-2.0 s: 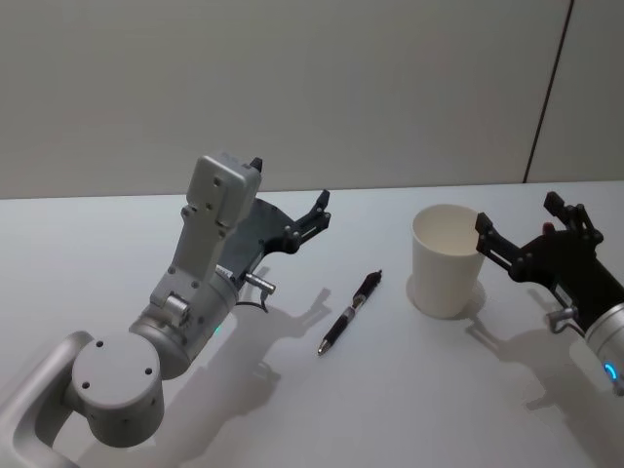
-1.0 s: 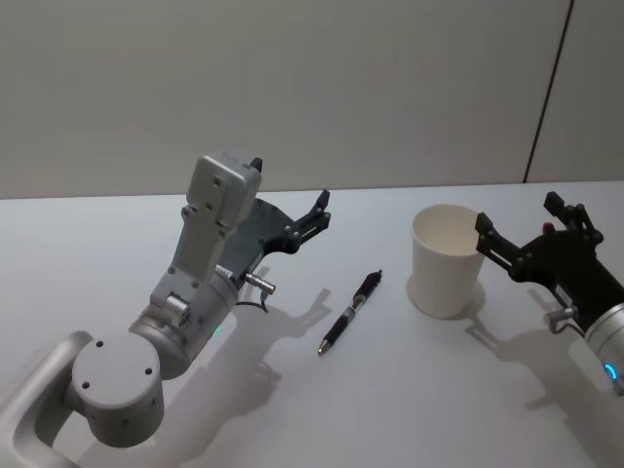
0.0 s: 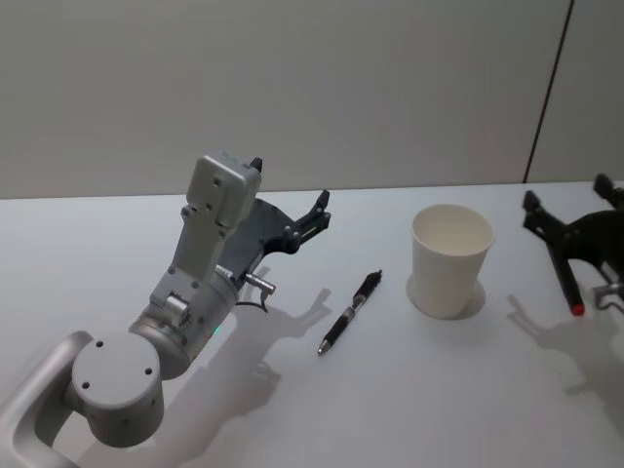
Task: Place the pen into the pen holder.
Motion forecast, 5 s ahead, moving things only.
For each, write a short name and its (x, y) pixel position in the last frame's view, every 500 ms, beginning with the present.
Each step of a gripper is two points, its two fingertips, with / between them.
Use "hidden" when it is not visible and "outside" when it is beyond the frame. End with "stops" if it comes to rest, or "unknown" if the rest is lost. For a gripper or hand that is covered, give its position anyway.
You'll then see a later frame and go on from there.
right gripper: (529, 193)/(601, 176) (535, 206)/(604, 189) (541, 219)/(608, 202) (547, 232)/(612, 214) (529, 244)/(589, 228) (518, 252)/(574, 238) (518, 254)/(572, 241) (519, 254)/(570, 242) (522, 254)/(566, 244) (525, 254)/(559, 245) (528, 254)/(553, 246)

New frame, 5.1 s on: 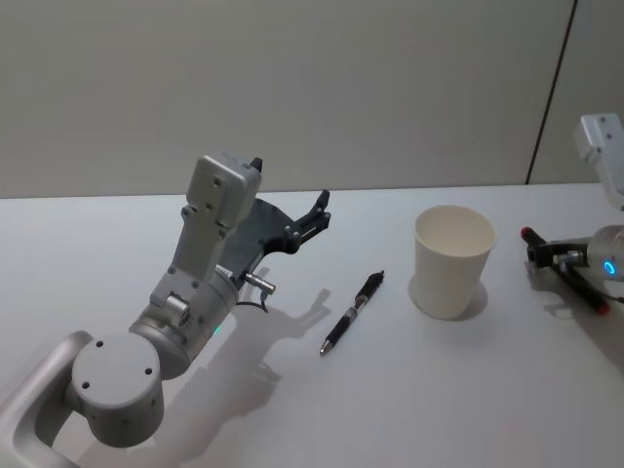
black marker with red ends: (565, 271) (561, 272) (560, 268) (561, 237) (562, 178) (548, 115) (523, 53) (481, 50) (462, 69) (461, 93) (459, 117)
right gripper: (528, 254)/(552, 246) (532, 253)/(548, 246) (534, 249)/(547, 243) (535, 216)/(549, 210) (538, 154)/(554, 147) (526, 85)/(544, 79) (505, 16)/(524, 13) (460, 3)/(479, 0) (440, 24)/(460, 20) (441, 59)/(461, 53) (442, 94)/(462, 86)

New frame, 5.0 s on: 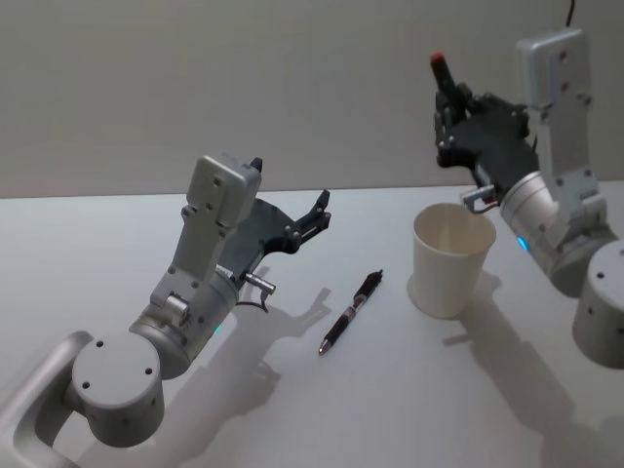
black marker with red ends: (459, 117) (454, 139) (449, 157) (443, 170) (440, 193) (441, 223) hidden (448, 234) stops
right gripper: (442, 94)/(462, 86) (436, 115)/(457, 107) (430, 132)/(451, 123) (423, 145)/(444, 137) (415, 156)/(438, 147) (408, 166)/(436, 155) (394, 174)/(446, 153) (389, 175)/(455, 148) (420, 157)/(491, 129) (462, 136)/(536, 109) (480, 131)/(554, 105)

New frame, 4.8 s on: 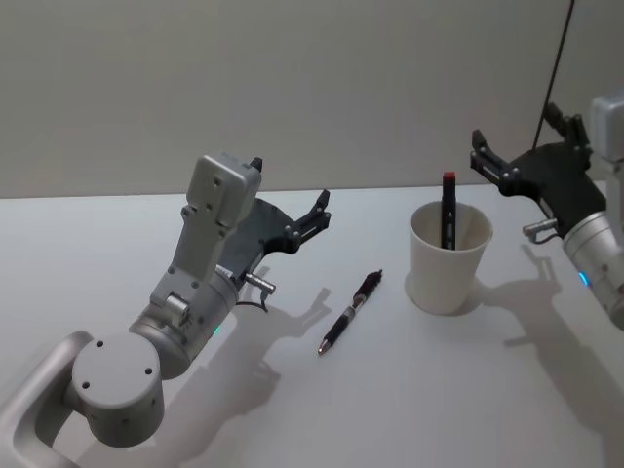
left gripper: (257, 160)/(326, 192) (257, 160)/(326, 192) (257, 160)/(326, 192) (257, 160)/(326, 192) (257, 160)/(326, 192) (275, 185)/(338, 221) (293, 231)/(350, 271) (295, 254)/(352, 292) (305, 265)/(361, 301) (317, 273)/(373, 308) (321, 286)/(378, 316)
right gripper: (477, 132)/(551, 105) (484, 130)/(558, 103) (492, 140)/(559, 110) (500, 150)/(561, 117) (564, 185)/(620, 153) (582, 198)/(622, 168) (588, 201)/(622, 171) stops

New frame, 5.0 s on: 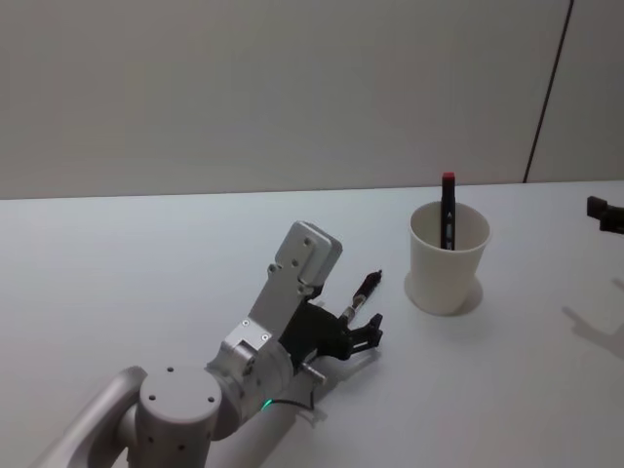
black and silver ballpoint pen: (350, 312) (350, 312) (350, 312) (350, 312) (350, 312) (355, 315) (355, 315) (349, 313) (287, 293) (254, 241) (228, 179)
left gripper: (321, 286)/(378, 316) (325, 293)/(382, 323) (323, 301)/(380, 331) (323, 304)/(380, 331) (334, 307)/(370, 326) (342, 312)/(354, 320) (342, 312)/(354, 320) (337, 310)/(349, 318) (275, 291)/(287, 299) (241, 239)/(254, 247) (215, 179)/(229, 186)
right gripper: (589, 203)/(622, 173) (589, 203)/(622, 173) (589, 203)/(622, 173) (589, 203)/(622, 173) (589, 203)/(622, 173) (589, 203)/(622, 173) (589, 203)/(622, 173) (589, 203)/(622, 173) (589, 203)/(622, 173) (585, 196)/(622, 166) (581, 188)/(622, 159)

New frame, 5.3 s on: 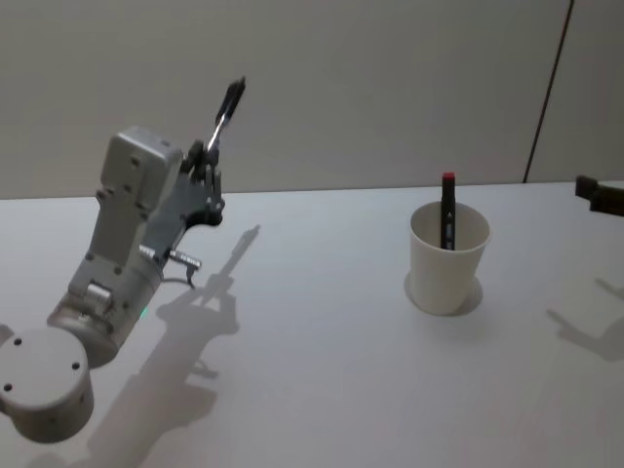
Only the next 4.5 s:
black and silver ballpoint pen: (213, 142) (232, 137) (252, 132) (265, 126) (249, 118) (233, 110) (229, 115) (230, 124) (230, 127) (237, 115)
left gripper: (199, 142)/(214, 149) (218, 137)/(233, 144) (237, 131)/(252, 139) (249, 125)/(264, 134) (234, 117)/(249, 126) (219, 109)/(234, 117) (213, 115)/(230, 123) (215, 124)/(230, 132) (215, 127)/(231, 135) (220, 116)/(237, 124)
right gripper: (578, 183)/(622, 154) (558, 118)/(608, 99) (538, 52)/(593, 44) (522, 0)/(580, 0) outside outside outside (457, 0)/(496, 0) (438, 0)/(473, 0) (418, 4)/(449, 25)

